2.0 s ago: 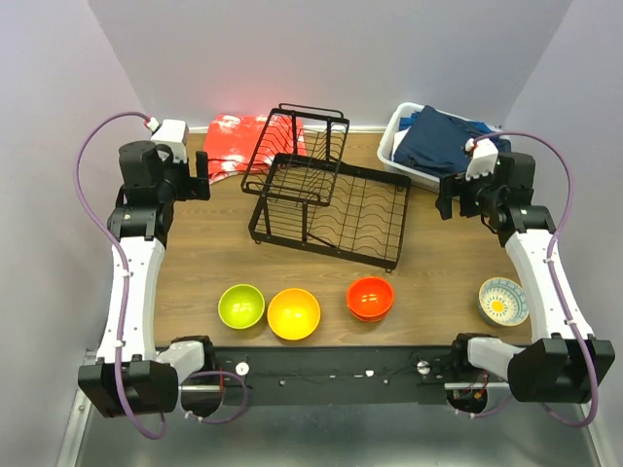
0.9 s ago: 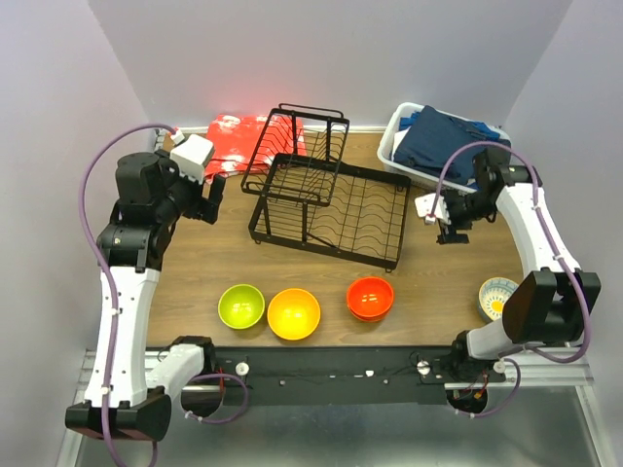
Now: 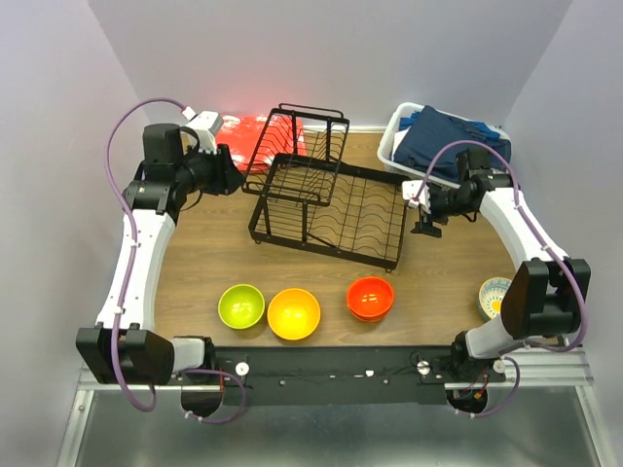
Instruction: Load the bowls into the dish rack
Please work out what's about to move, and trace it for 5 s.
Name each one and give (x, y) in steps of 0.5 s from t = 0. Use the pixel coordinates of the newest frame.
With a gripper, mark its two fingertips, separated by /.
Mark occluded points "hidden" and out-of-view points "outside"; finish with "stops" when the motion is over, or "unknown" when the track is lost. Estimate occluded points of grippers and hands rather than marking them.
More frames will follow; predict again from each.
black wire dish rack: (322, 192) (322, 192) (323, 191) (324, 190) (319, 192) (311, 194) (308, 193) (321, 190) (338, 187) (335, 185) (343, 186)
robot's left gripper: (235, 176)/(246, 178) (253, 199)/(253, 199) (254, 199)/(254, 199) (253, 196)/(253, 196) (237, 206)/(237, 206) (229, 223)/(229, 223) (223, 225)/(223, 225) (223, 231)/(223, 231) (221, 232)/(221, 232) (219, 234)/(219, 234) (218, 238)/(220, 239)
robot's right gripper: (410, 232)/(409, 203) (408, 227)/(406, 202) (414, 245)/(403, 222) (402, 246)/(392, 231) (390, 253)/(387, 250) (378, 262)/(375, 259) (369, 264)/(367, 261) (365, 270)/(364, 267) (345, 272)/(344, 269) (329, 268)/(330, 266) (327, 268)/(328, 266)

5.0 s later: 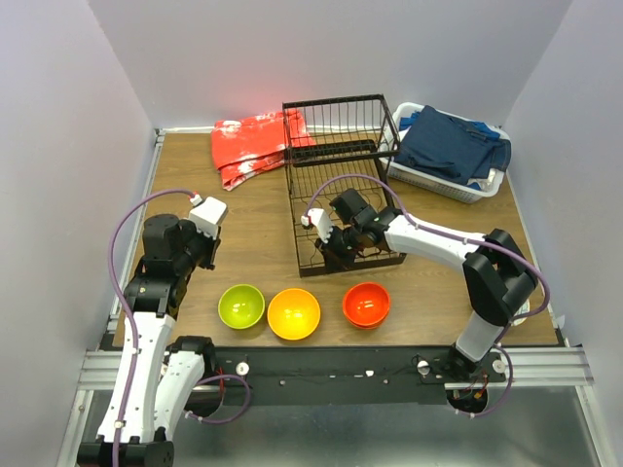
yellow bowl: (294, 314) (294, 314) (294, 314) (294, 314) (294, 314) (294, 314) (294, 313) (295, 311) (292, 308) (320, 283) (359, 239)
robot's left gripper: (218, 238)/(220, 239) (217, 238)/(220, 240) (208, 231)/(225, 244) (247, 270)/(253, 291) (285, 311)/(282, 330) (287, 327)/(285, 337) (286, 333)/(283, 343) (286, 333)/(285, 338) (287, 332)/(287, 332) (310, 314)/(310, 314) (363, 260)/(363, 260)
robot's right gripper: (328, 268)/(329, 266) (325, 267)/(326, 265) (328, 262)/(335, 244) (377, 214)/(400, 196) (404, 199)/(433, 185) (417, 198)/(447, 185) (424, 201)/(455, 189) (426, 201)/(457, 190) (426, 201)/(457, 191) (428, 204)/(458, 194) (447, 189)/(484, 187)

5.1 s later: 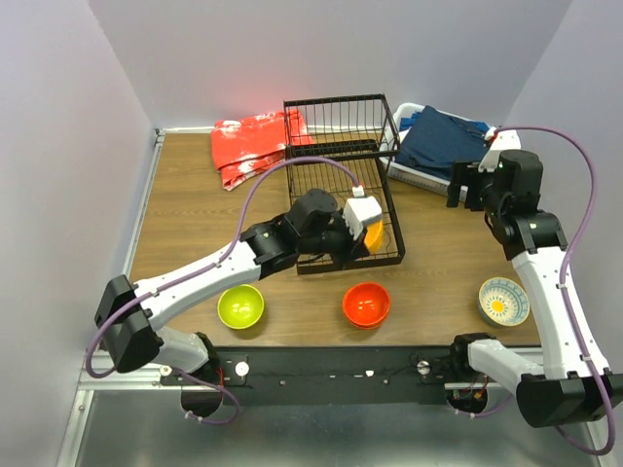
yellow bowl: (364, 233) (381, 227) (381, 233) (388, 233) (397, 229) (393, 224) (392, 225) (388, 229) stops
robot's left gripper: (369, 253)/(369, 253) (386, 232)/(386, 232) (387, 228)/(387, 228) (393, 225)/(393, 225) (399, 221)/(399, 221) (393, 218)/(393, 218) (391, 221)/(391, 221) (384, 227)/(384, 227) (381, 229)/(384, 227) (363, 222)/(371, 222) (297, 258)/(301, 273)
robot's right gripper: (450, 187)/(488, 186) (458, 190)/(495, 192) (455, 192)/(491, 194) (455, 198)/(490, 201) (449, 210)/(483, 212) (448, 213)/(481, 215) (448, 214)/(481, 216) (447, 214)/(480, 217) (447, 214)/(479, 216) (447, 209)/(480, 211) (448, 209)/(482, 207)

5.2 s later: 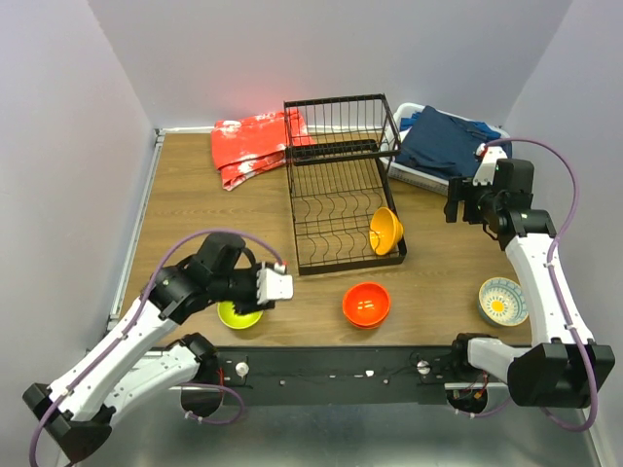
lime green bowl: (241, 306) (241, 306) (244, 304) (262, 285) (310, 250) (352, 232) (364, 228) (374, 224) (378, 227) (375, 232) (373, 235)
robot's left gripper: (272, 290)/(272, 306) (244, 323)/(241, 337) (243, 325)/(242, 332) (247, 314)/(247, 314) (311, 279)/(311, 279) (361, 241)/(361, 241) (367, 226)/(367, 226) (372, 217)/(372, 217) (374, 218)/(374, 218) (373, 225)/(373, 225) (371, 225)/(374, 225)

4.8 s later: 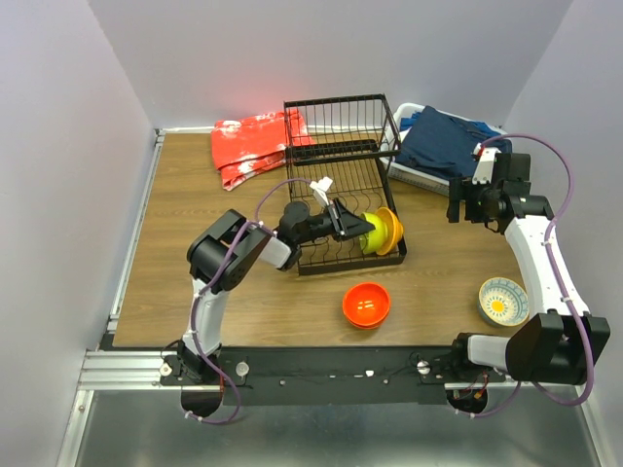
black wire dish rack: (344, 185) (344, 185) (345, 188) (354, 206) (355, 209) (344, 203) (341, 201) stops
yellow bowl: (386, 231) (386, 231) (389, 233) (406, 244) (404, 249) (391, 247) (387, 246) stops
lime green bowl: (373, 233) (374, 237) (378, 235) (400, 250) (397, 256) (380, 252) (375, 250) stops
red-orange bowl: (366, 305) (366, 305) (366, 305) (376, 322) stops
robot's left gripper: (372, 227)/(374, 225) (368, 225)/(372, 225) (351, 241)/(357, 244) (345, 260)/(347, 268) (341, 260)/(343, 269) (327, 245)/(330, 253) (333, 239)/(337, 249) (345, 241)/(349, 246) (339, 252)/(343, 255) (329, 265)/(334, 270) (339, 269)/(341, 282)
robot's right gripper: (448, 214)/(481, 212) (448, 212)/(481, 210) (448, 217)/(481, 215) (448, 219)/(480, 217) (433, 214)/(463, 208) (425, 187)/(452, 180) (425, 182)/(452, 175) (425, 193)/(453, 185) (424, 201)/(452, 193) stops

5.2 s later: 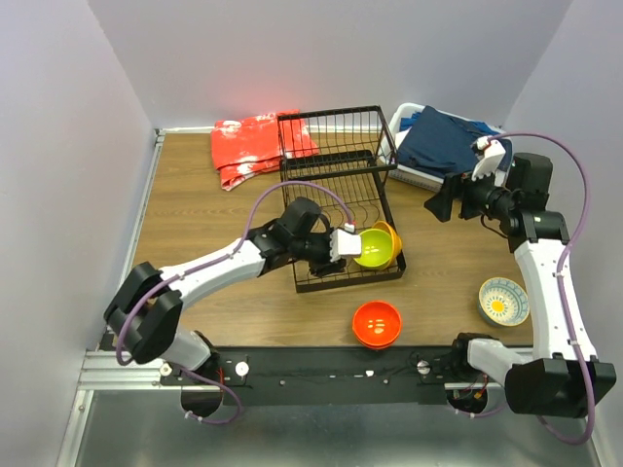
lime green bowl: (372, 249) (372, 249) (370, 243) (368, 239) (363, 237) (354, 230) (363, 238) (361, 238) (361, 240) (371, 245) (378, 249)
robot's left gripper: (345, 258)/(345, 271) (355, 259)/(353, 269) (360, 262)/(358, 271) (364, 258)/(363, 265) (360, 260)/(360, 260) (354, 254)/(354, 254) (367, 253)/(367, 253) (364, 233)/(364, 233) (364, 241)/(364, 241) (373, 243)/(373, 243) (379, 244)/(379, 244)

